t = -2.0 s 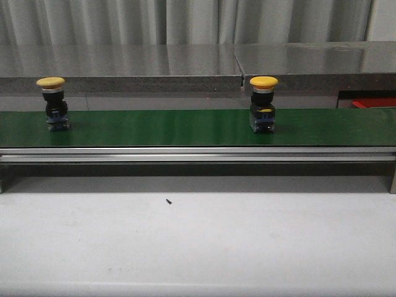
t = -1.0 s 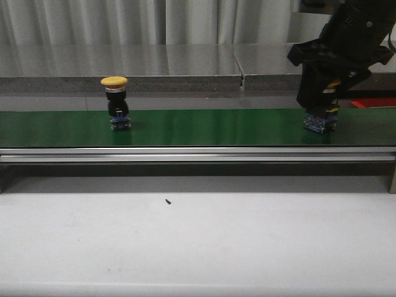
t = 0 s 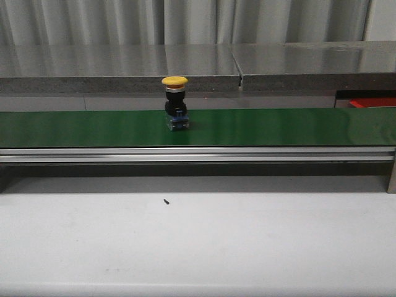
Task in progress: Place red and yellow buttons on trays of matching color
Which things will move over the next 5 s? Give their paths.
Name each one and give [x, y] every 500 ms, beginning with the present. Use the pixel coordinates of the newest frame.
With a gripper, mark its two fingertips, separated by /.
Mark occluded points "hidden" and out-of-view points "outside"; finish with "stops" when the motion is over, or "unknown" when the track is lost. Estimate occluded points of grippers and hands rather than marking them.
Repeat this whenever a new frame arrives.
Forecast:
yellow push button: [176, 103] [208, 103] [240, 102] [273, 102] [306, 101] [329, 102] hidden hidden hidden hidden hidden
robot's right gripper: outside outside outside outside [324, 79]/[358, 82] [317, 95]/[337, 97] [385, 48]/outside outside outside outside outside

